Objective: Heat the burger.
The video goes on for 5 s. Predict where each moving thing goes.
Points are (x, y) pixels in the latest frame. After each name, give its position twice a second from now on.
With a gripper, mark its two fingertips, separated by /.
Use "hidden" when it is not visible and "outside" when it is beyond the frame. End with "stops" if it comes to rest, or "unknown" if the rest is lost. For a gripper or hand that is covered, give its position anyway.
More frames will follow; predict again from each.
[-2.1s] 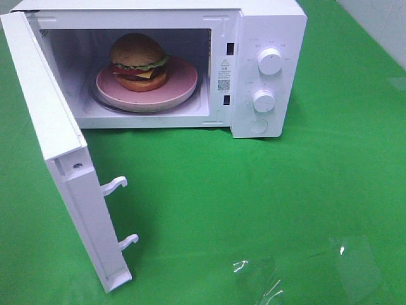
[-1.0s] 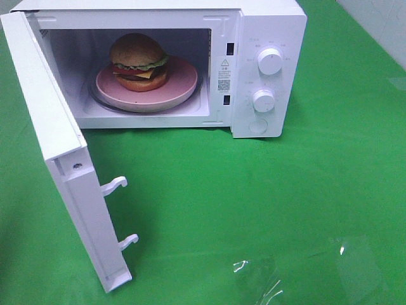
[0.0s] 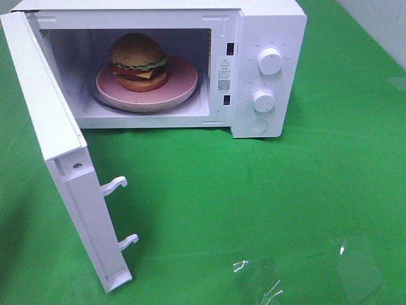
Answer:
white microwave door: (63, 145) (67, 144) (70, 143) (94, 129) (114, 111) (122, 99) (125, 92) (127, 84) (128, 80) stops
left gripper: outside outside (43, 126)/(46, 132) (63, 128)/(66, 133) (94, 116)/(97, 121) (126, 101)/(129, 106) (148, 88)/(152, 93) (170, 75)/(174, 79) (195, 72)/(199, 75) (199, 69)/(203, 73) (197, 65)/(202, 69)

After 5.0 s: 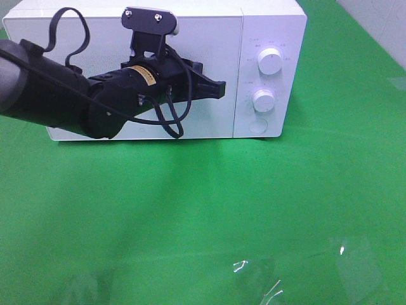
left gripper: (197, 65)/(202, 69) (213, 118)/(221, 122) (183, 117)/(193, 122) outside outside outside outside outside outside outside outside

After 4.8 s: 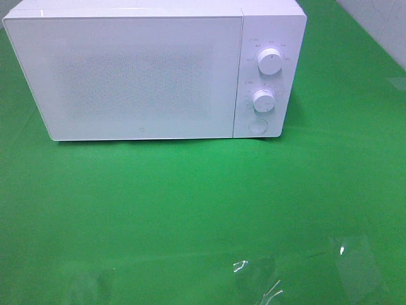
right gripper: outside outside outside outside outside (387, 83)/(405, 81) (334, 92)/(369, 91) (282, 102)/(332, 102) (264, 103)/(317, 103) (257, 100)/(308, 100) (244, 99)/(294, 99)

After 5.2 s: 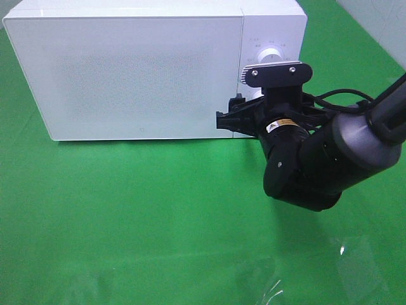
right gripper: (237, 99)/(287, 99) (238, 100)/(286, 100) (240, 99)/(283, 99) (252, 100)/(274, 100) (255, 97)/(273, 103) (259, 92)/(268, 109) (263, 90)/(264, 111) (265, 90)/(262, 111) (263, 89)/(261, 112) (261, 87)/(258, 114) (259, 85)/(256, 116)

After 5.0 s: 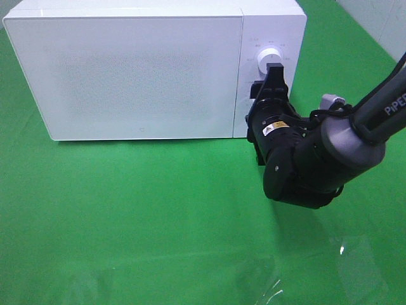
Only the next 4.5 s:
right gripper: (259, 85)/(256, 116) (252, 84)/(244, 118) (246, 87)/(232, 116) (257, 101)/(240, 129) (279, 121)/(261, 150) (352, 130)/(329, 164) outside outside outside outside

